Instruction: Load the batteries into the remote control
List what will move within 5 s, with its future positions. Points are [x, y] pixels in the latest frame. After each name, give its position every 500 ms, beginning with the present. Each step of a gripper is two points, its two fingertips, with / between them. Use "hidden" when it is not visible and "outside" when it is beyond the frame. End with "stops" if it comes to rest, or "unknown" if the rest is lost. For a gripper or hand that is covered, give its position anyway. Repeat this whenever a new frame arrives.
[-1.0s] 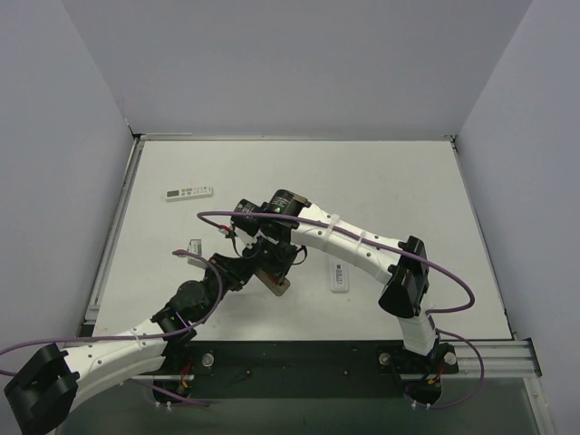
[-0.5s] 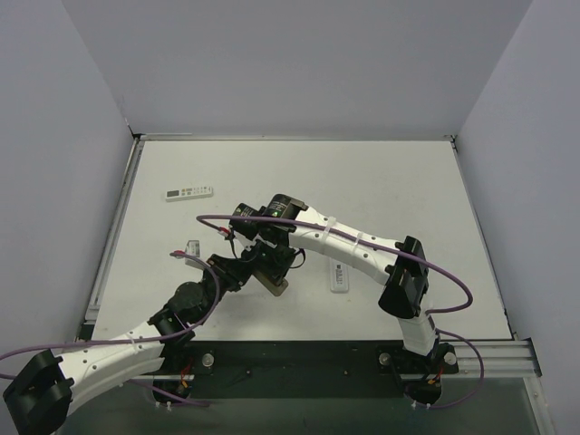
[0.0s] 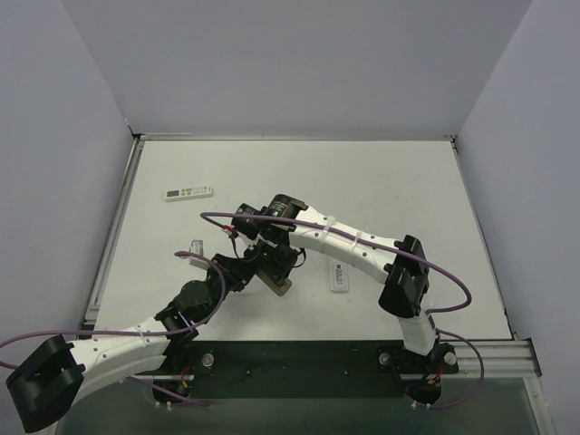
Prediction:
beige remote control: [271, 276] [271, 275] [272, 274] [270, 269] [267, 263] [265, 259] [265, 257] [268, 257] [279, 269] [291, 285] [306, 280]
robot's left gripper: [260, 259]/[263, 256] [260, 258]/[262, 255] [261, 258]/[262, 254] [258, 254]/[258, 251] [256, 251]/[256, 248] [254, 246]/[253, 243] [254, 243]/[253, 240] [257, 242]/[256, 239] [267, 256]/[272, 253] [291, 269]/[298, 268] [311, 264]/[329, 260]
robot's right gripper: [279, 282]/[283, 278] [279, 281]/[282, 277] [270, 281]/[280, 269] [280, 269]/[298, 255] [272, 261]/[286, 255] [274, 262]/[282, 261] [275, 262]/[277, 262] [275, 264]/[280, 262] [313, 251]/[336, 241] [341, 255]/[369, 248] [349, 255]/[378, 249]

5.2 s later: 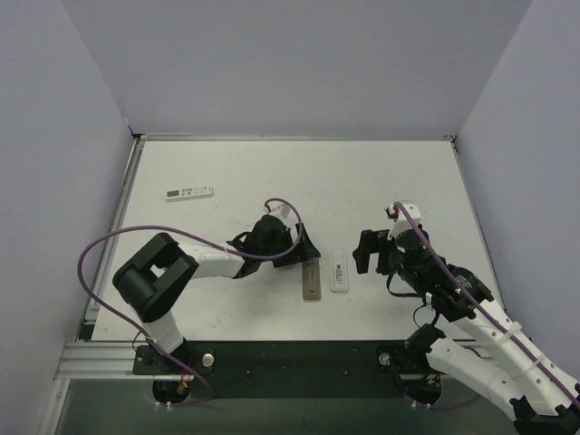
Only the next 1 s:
robot's left gripper: [298, 259]/[320, 254] [203, 242]/[231, 231] [111, 243]/[140, 229]
robot's right gripper: [356, 253]/[386, 248] [401, 241]/[439, 245] [445, 240]/[484, 253]

